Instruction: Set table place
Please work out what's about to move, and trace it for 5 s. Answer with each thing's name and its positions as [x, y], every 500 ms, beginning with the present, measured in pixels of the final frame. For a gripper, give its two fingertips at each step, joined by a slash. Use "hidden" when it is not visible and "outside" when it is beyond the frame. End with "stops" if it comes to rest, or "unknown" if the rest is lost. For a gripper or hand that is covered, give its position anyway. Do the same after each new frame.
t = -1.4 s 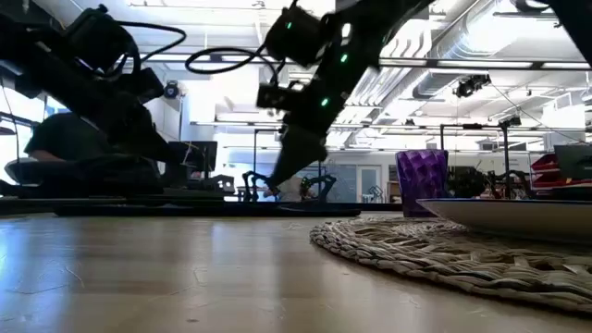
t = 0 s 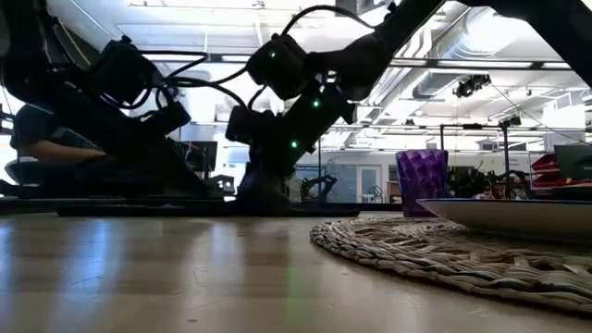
dark blue cloth napkin: [205, 210] [205, 210] [205, 210] [205, 210] [203, 210] [201, 211] [198, 211] [193, 211] [189, 211] stops
left gripper: [209, 200]/[220, 197] [207, 183]/[216, 180] [205, 167]/[212, 163] [203, 151]/[208, 147] [198, 141]/[203, 135] [193, 130]/[199, 123] [189, 122]/[195, 114] [185, 124]/[191, 116] [182, 126]/[188, 118] stops
right gripper: [238, 208]/[231, 203] [243, 209]/[236, 204] [248, 209]/[240, 205] [250, 210]/[242, 205] [240, 211]/[231, 206] [229, 211]/[219, 207] [219, 212]/[209, 207] [214, 212]/[203, 208] [209, 212]/[197, 208] [204, 212]/[192, 208] [201, 212]/[189, 208]

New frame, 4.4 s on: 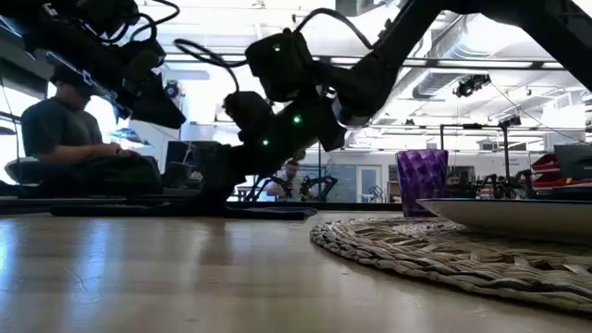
left gripper: [179, 128]/[185, 119] [179, 128]/[185, 119] [179, 128]/[186, 119] [181, 125]/[188, 115] [185, 119]/[191, 109] [186, 124]/[193, 116] [194, 149]/[202, 144] [201, 170]/[211, 168] [203, 176]/[216, 174] [203, 187]/[219, 185] [203, 202]/[219, 198]
right gripper: [204, 212]/[192, 208] [202, 212]/[190, 208] [199, 212]/[187, 208] [197, 212]/[185, 208] [197, 213]/[184, 209] [196, 212]/[185, 208] [204, 206]/[197, 201] [210, 201]/[207, 195] [212, 201]/[209, 196] stops

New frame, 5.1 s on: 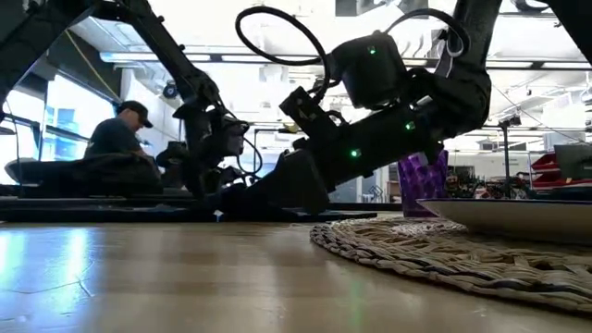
dark blue cloth napkin: [190, 212] [190, 213] [190, 216] [190, 216] [189, 214] [189, 208] [197, 201] [199, 201] [198, 201] [195, 199] [194, 185]
left gripper: [203, 205]/[219, 201] [204, 207]/[219, 203] [205, 208]/[220, 203] [205, 208]/[220, 203] [205, 206]/[219, 202] [207, 191]/[217, 189] [212, 167]/[220, 165] [213, 160]/[221, 158] [211, 163]/[219, 161] [212, 161]/[219, 159] [209, 140]/[216, 138]
right gripper: [216, 203]/[212, 196] [216, 203]/[212, 196] [242, 206]/[239, 196] [241, 205]/[236, 196] [233, 214]/[230, 205] [232, 200]/[229, 193] [250, 192]/[247, 187] [258, 193]/[255, 188] [250, 199]/[247, 193] [241, 191]/[238, 185] [223, 159]/[221, 153]

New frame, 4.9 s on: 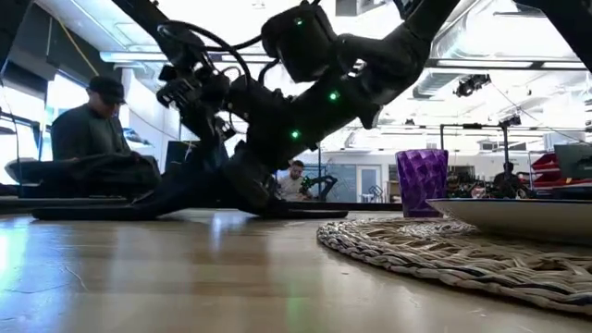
dark blue cloth napkin: [190, 191] [209, 165] [214, 126] [206, 103] [209, 101] [211, 127] [223, 139] [239, 136] [244, 135] [228, 146] [238, 150]
left gripper: [212, 149]/[219, 147] [199, 103]/[205, 100] [183, 68]/[188, 64] [177, 43]/[182, 38] [181, 41]/[184, 35] [172, 59]/[174, 54] [165, 68]/[166, 63] [196, 77]/[199, 73] [216, 83]/[218, 78] [202, 93]/[204, 89] [211, 98]/[215, 93]
right gripper: [225, 172]/[222, 166] [217, 106]/[215, 100] [238, 56]/[236, 51] [251, 39]/[249, 34] [254, 36]/[253, 31] [269, 52]/[268, 46] [282, 60]/[281, 55] [282, 66]/[281, 61] [280, 72]/[279, 66] [276, 82]/[275, 77] [268, 90]/[266, 84]

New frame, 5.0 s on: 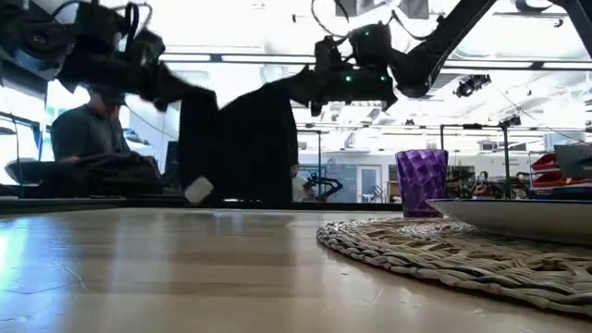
dark blue cloth napkin: [238, 150] [220, 179] [222, 177] [210, 183] [188, 192] [171, 204] [162, 219] [145, 222] [155, 221] [166, 217] [162, 219]
left gripper: [211, 98]/[215, 93] [153, 148]/[155, 142] [153, 139]/[157, 133] [135, 139]/[141, 132] [108, 144]/[125, 139] [86, 148]/[116, 142] [74, 149]/[105, 142] [89, 150]/[108, 150] [139, 145]/[148, 140] [154, 138]/[163, 132] [147, 141]/[154, 135]
right gripper: [268, 90]/[266, 84] [281, 125]/[278, 119] [269, 110]/[267, 103] [265, 128]/[261, 121] [281, 171]/[277, 164] [298, 199]/[293, 193] [298, 205]/[290, 200] [296, 219]/[287, 213] [285, 203]/[280, 200] [259, 170]/[255, 166] [261, 197]/[256, 193]

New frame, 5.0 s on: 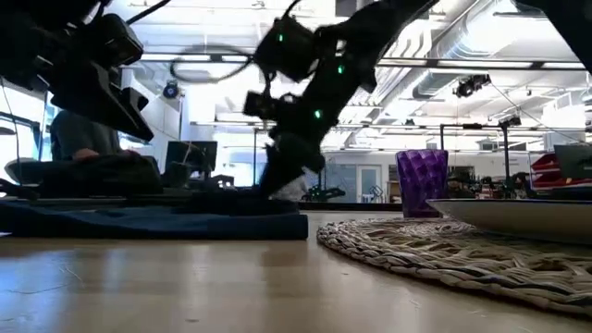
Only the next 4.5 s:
dark blue cloth napkin: [162, 219] [180, 185] [172, 208] [168, 216] [166, 219] [170, 222] [187, 221] [198, 221] stops
left gripper: [147, 141]/[154, 135] [137, 109]/[144, 103] [146, 126]/[153, 121] [131, 173]/[141, 170] [103, 216]/[119, 215] [104, 203]/[119, 202] [114, 170]/[128, 168] [116, 164]/[131, 161] [104, 197]/[124, 194] [92, 230]/[117, 228]
right gripper: [261, 197]/[256, 193] [176, 101]/[172, 93] [229, 166]/[225, 161] [243, 184]/[239, 181] [226, 198]/[220, 194] [222, 213]/[214, 210] [258, 184]/[250, 181] [284, 169]/[275, 165] [296, 176]/[283, 169] [308, 182]/[292, 174]

